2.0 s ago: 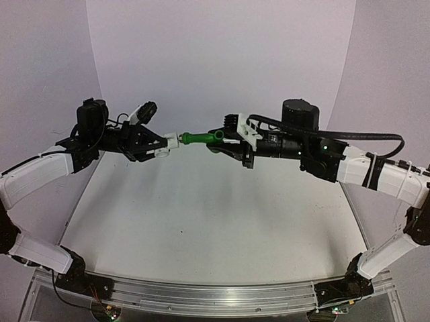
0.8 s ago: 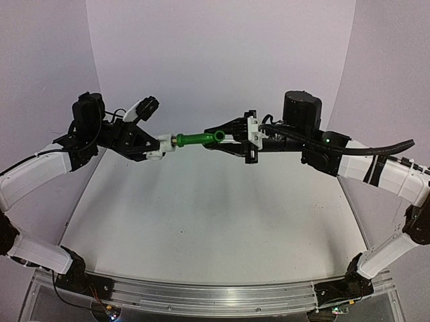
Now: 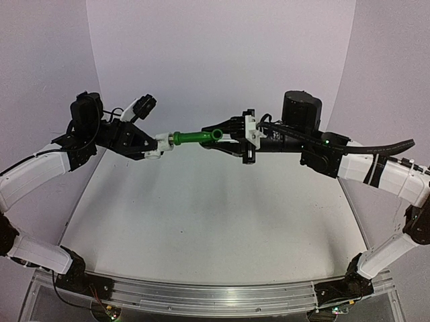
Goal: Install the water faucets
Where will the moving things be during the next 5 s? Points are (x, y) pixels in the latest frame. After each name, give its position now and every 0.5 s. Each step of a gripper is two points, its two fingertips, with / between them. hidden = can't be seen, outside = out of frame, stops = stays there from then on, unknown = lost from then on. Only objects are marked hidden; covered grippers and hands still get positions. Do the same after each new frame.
green faucet: (199, 138) (198, 138) (198, 138) (198, 139) (195, 137) (194, 135) (193, 136) (191, 135) (190, 134) (192, 138) (191, 134)
left gripper: (157, 144)/(148, 155) (156, 143)/(147, 154) (157, 142)/(147, 154) (157, 143)/(148, 154) (155, 142)/(146, 153) (156, 142)/(147, 149) (155, 146)/(147, 147) (155, 148)/(148, 142) (156, 149)/(149, 138) (160, 156)/(152, 140) (161, 153)/(152, 136)
right gripper: (202, 146)/(202, 129) (200, 145)/(200, 129) (200, 146)/(201, 129) (200, 148)/(201, 132) (197, 144)/(197, 128) (196, 141)/(196, 126) (195, 142)/(195, 128) (191, 140)/(194, 127) (190, 139)/(193, 127) (192, 143)/(195, 130) (191, 138)/(194, 127)

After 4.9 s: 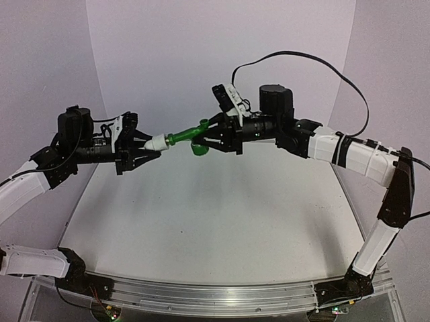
green faucet: (191, 136) (190, 127) (189, 127) (190, 135) (196, 140) (205, 145) (225, 154) (241, 155) (244, 147) (230, 139) (214, 139)
white pipe elbow fitting: (155, 144) (154, 135) (155, 134) (157, 140) (165, 146) (174, 151) (181, 154) (176, 150) (176, 148) (176, 152) (173, 156)
left gripper: (161, 154)/(153, 138) (160, 145)/(150, 129) (161, 144)/(151, 129) (163, 148)/(152, 135) (170, 152)/(159, 142) (180, 158)/(169, 146) (186, 161)/(176, 148) (182, 159)/(171, 148) (181, 154)/(171, 147) (178, 157)/(169, 155) (173, 159)/(164, 163)
right gripper: (191, 140)/(195, 129) (190, 130)/(193, 120) (188, 129)/(192, 123) (189, 134)/(193, 129) (193, 133)/(196, 139) (194, 130)/(197, 147) (211, 132)/(214, 159) (227, 145)/(230, 159) (229, 151)/(233, 150) (217, 151)/(219, 140) (201, 156)/(202, 138)

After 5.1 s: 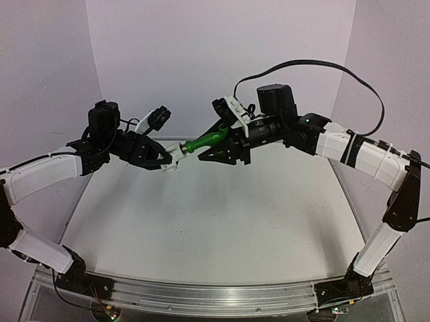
green faucet: (211, 140) (207, 137) (206, 133) (205, 136) (203, 137) (202, 141) (200, 145) (198, 142) (198, 141) (200, 144) (209, 157)
white pipe elbow fitting: (173, 156) (172, 155) (171, 150) (171, 151) (169, 151) (169, 155) (168, 158) (166, 153) (166, 150) (169, 152) (171, 161)
left gripper: (172, 159)/(163, 165) (171, 158)/(163, 161) (172, 154)/(164, 152) (174, 156)/(167, 151) (172, 159)/(164, 147) (172, 165)/(164, 150) (172, 170)/(164, 154) (171, 162)/(162, 147) (171, 158)/(161, 144) (174, 158)/(163, 148) (176, 168)/(166, 158)
right gripper: (198, 157)/(199, 138) (195, 155)/(196, 138) (194, 149)/(196, 136) (192, 150)/(193, 140) (189, 150)/(190, 142) (188, 153)/(189, 146) (186, 157)/(187, 150) (183, 151)/(185, 146) (181, 142)/(184, 148) (183, 142)/(185, 150) (192, 156)/(194, 162)

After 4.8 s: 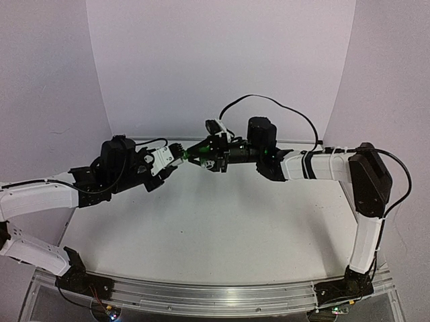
green faucet: (203, 154) (221, 163) (235, 172) (243, 177) (242, 177) (239, 177) (227, 179) (220, 180) (219, 180) (216, 178) (215, 184)
white pipe elbow fitting: (173, 161) (168, 162) (168, 183) (173, 207) (177, 206) (183, 209) stops
left gripper: (177, 167)/(167, 157) (174, 169)/(163, 161) (175, 190)/(165, 183) (180, 213)/(170, 207) (183, 208)/(172, 205) (186, 202)/(176, 206) (197, 200)/(190, 195) (205, 197)/(200, 188) (205, 193)/(201, 187) (203, 187)/(199, 181) (201, 191)/(198, 185)
right gripper: (186, 151)/(188, 160) (204, 167)/(206, 167) (218, 179)/(220, 175) (226, 185)/(228, 181) (226, 185)/(228, 181) (223, 186)/(225, 182) (214, 191)/(216, 184) (208, 194)/(210, 186) (207, 194)/(208, 186) (223, 180)/(225, 175) (214, 183)/(219, 178)

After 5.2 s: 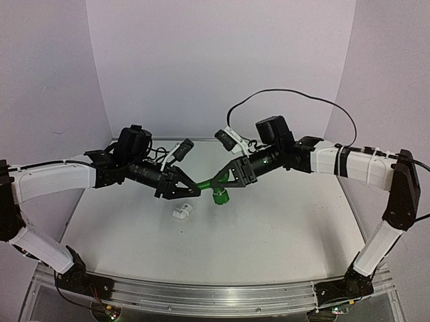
green faucet: (214, 186) (214, 191) (243, 189) (248, 191) (254, 194) (257, 198) (258, 199) (258, 197) (257, 198) (255, 200) (251, 198)
white pipe elbow fitting: (182, 211) (182, 211) (182, 211) (182, 211) (182, 211) (177, 210) (165, 208) (141, 218) stops
left gripper: (201, 193)/(198, 187) (200, 196)/(197, 190) (188, 190)/(167, 182) (176, 205)/(177, 196) (172, 217)/(181, 203) (168, 217)/(177, 205) (155, 209)/(170, 200) (136, 216)/(144, 216) (142, 215)/(136, 212) (115, 205)/(147, 200) (125, 223)/(149, 221)
right gripper: (210, 184)/(215, 180) (206, 191)/(209, 187) (235, 188)/(238, 184) (240, 190)/(243, 186) (246, 194)/(249, 189) (250, 198)/(252, 192) (251, 199)/(253, 193) (251, 196)/(254, 191) (251, 197)/(253, 192) (248, 200)/(250, 194) (244, 198)/(247, 192)

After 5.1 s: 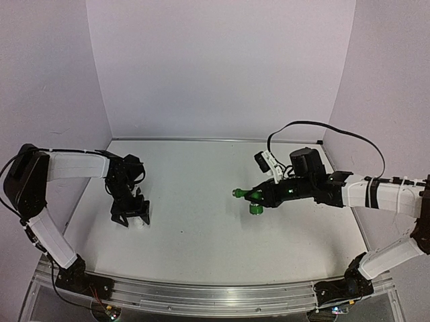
green faucet: (251, 198) (250, 197) (249, 196) (244, 190) (231, 171) (217, 152) (209, 140) (207, 138) (205, 136) (201, 135) (200, 137)
white pipe elbow fitting: (139, 217) (138, 217) (138, 218) (142, 208) (151, 179) (161, 149) (167, 131) (168, 130) (168, 129) (166, 127) (164, 129)
left gripper: (127, 226)/(148, 224) (131, 221)/(147, 223) (132, 222)/(146, 224) (138, 212)/(147, 214) (153, 179)/(154, 186) (168, 147)/(161, 157) (177, 127)/(165, 139) (178, 125)/(166, 138) (180, 124)/(168, 137) (178, 123)/(166, 135) (176, 125)/(164, 136)
right gripper: (244, 197)/(247, 192) (243, 196)/(246, 191) (242, 195)/(245, 190) (237, 190)/(239, 183) (224, 173)/(226, 164) (211, 157)/(213, 144) (203, 146)/(204, 131) (201, 144)/(202, 129) (199, 141)/(200, 127) (196, 141)/(197, 127) (193, 142)/(195, 128)

